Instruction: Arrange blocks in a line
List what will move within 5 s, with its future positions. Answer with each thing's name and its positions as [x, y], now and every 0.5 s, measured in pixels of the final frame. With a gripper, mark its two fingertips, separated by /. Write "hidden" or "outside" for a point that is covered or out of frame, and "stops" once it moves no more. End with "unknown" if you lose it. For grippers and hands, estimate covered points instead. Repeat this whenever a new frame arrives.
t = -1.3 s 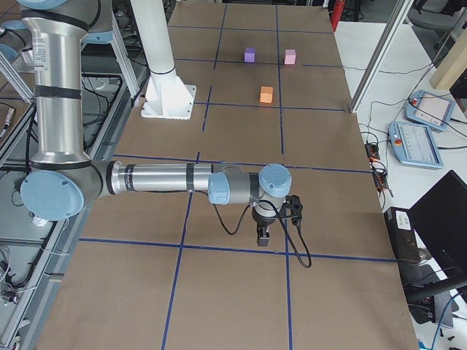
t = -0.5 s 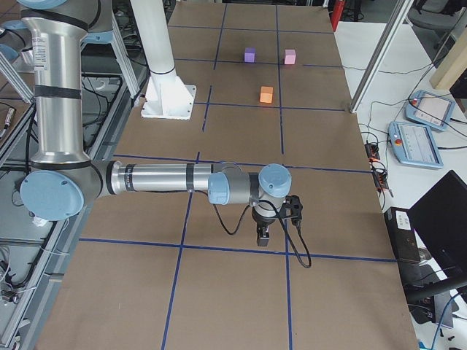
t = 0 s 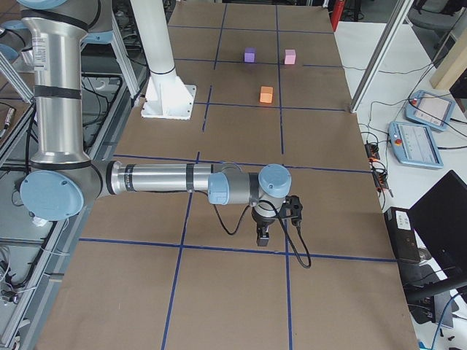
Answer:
right gripper: outside outside outside [268, 52]/[268, 46] [268, 67]/[268, 60] [268, 81]/[268, 74] [265, 90]/[266, 83] [262, 95]/[263, 88] [264, 96]/[264, 89] stops

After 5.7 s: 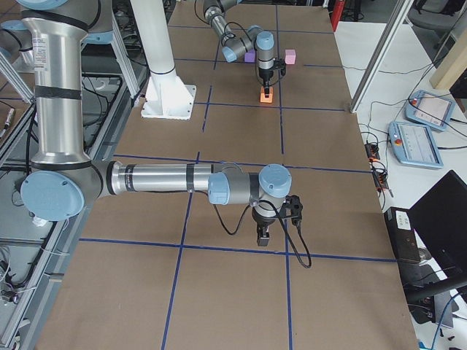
orange block: [266, 95] [268, 82] [270, 70] [271, 58] stops
right gripper: [267, 98]/[267, 91] [269, 85]/[269, 79] [270, 72]/[270, 66] [271, 60]/[271, 54] [271, 58]/[271, 52] [271, 56]/[271, 51] [270, 56]/[270, 50] [269, 56]/[269, 50] [269, 53]/[269, 47] [275, 35]/[275, 29] [280, 18]/[280, 12]

